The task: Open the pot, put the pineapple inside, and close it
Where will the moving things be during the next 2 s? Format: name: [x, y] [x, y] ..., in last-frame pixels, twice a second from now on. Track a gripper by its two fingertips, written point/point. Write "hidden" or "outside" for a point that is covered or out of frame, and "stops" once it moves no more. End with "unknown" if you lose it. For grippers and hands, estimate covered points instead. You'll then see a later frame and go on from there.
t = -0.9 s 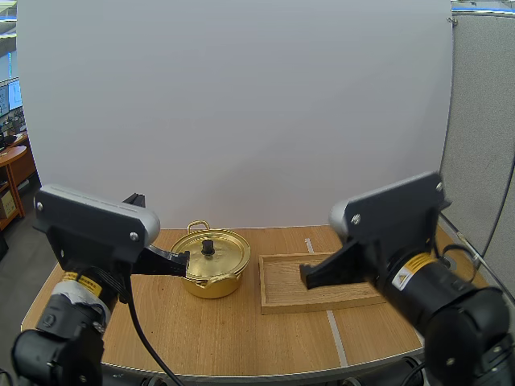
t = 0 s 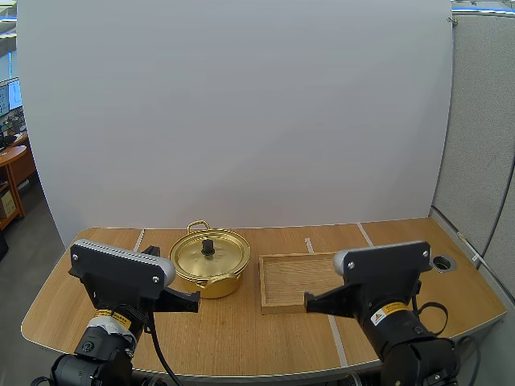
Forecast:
left gripper: [198, 302]/[156, 251] [204, 320]/[163, 273] stops
right gripper: [307, 302]/[347, 257] [306, 319]/[342, 273] [305, 323]/[339, 276] [302, 326]/[336, 279] [301, 326]/[335, 280]

